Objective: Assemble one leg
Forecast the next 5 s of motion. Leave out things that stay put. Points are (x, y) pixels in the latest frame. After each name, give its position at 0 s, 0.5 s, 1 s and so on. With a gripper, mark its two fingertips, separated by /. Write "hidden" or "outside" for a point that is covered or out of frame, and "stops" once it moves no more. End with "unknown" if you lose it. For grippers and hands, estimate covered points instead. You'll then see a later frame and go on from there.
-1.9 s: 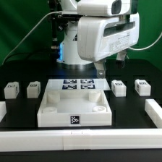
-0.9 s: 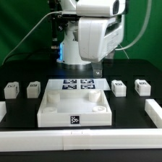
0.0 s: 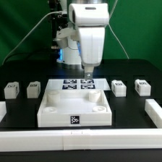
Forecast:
white square tabletop: (75, 108) (75, 108) (75, 108) (75, 108) (75, 108) (74, 109) (78, 110) (88, 113) (112, 118) (120, 118) (120, 118)
gripper: (88, 78)/(85, 69) (82, 79)/(79, 71) (71, 88)/(71, 79) (71, 99)/(72, 89) (71, 98)/(71, 91) (71, 95)/(71, 94) (71, 95)/(71, 94) (81, 98)/(81, 97) (107, 103)/(107, 102) (110, 103)/(110, 102) (111, 105)/(109, 101)

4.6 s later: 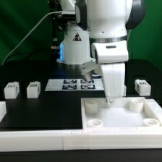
gripper: (110, 103)/(110, 102) (111, 107)/(109, 100) (111, 109)/(108, 99) (112, 106)/(110, 97) (126, 89)/(133, 83) (143, 85)/outside (135, 87)/(157, 83) (137, 82)/(159, 81) (136, 84)/(157, 84) (136, 85)/(158, 85) (134, 89)/(155, 89)

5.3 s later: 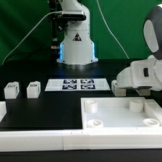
white table leg with tags: (143, 88) (142, 88) (142, 87) (144, 78) (147, 65) (143, 60) (138, 60) (141, 64) (151, 71) (159, 75) (161, 79)
gripper: (138, 89)/(151, 89) (140, 89)/(149, 89) (140, 89)/(149, 89) (143, 75)/(153, 75) (146, 62)/(156, 62) (140, 61)/(152, 60) (132, 61)/(145, 60) (133, 63)/(146, 62) (148, 60)/(161, 59) (152, 63)/outside (160, 64)/outside

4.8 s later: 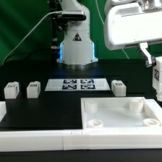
white table leg with tags: (161, 78) (161, 79) (156, 89) (155, 91) (152, 93) (152, 97) (153, 102) (153, 104) (152, 106) (152, 108) (152, 108)
gripper: (156, 65)/outside (159, 65)/outside (150, 74)/outside (149, 77)/outside (145, 79)/(159, 78) (146, 83)/(160, 82) (146, 89)/(159, 88) (146, 95)/(159, 94) (146, 96)/(159, 94) (138, 97)/outside (138, 97)/outside

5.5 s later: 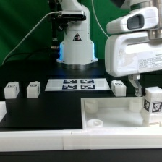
gripper: (144, 95)/outside (146, 99)/outside (140, 103)/outside (142, 105)/outside (146, 103)/(161, 103) (146, 102)/(159, 105) (149, 100)/(158, 106) (150, 98)/(161, 109) (141, 100)/outside (137, 106)/outside (146, 105)/(161, 106)

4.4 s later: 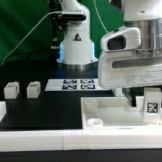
gripper: (137, 106)/outside (146, 105)/(161, 106) (147, 106)/(158, 110) (149, 105)/(158, 111) (141, 106)/outside (140, 111)/outside (146, 110)/outside (145, 109)/(157, 113) (150, 108)/(154, 113) (141, 108)/outside (136, 111)/outside

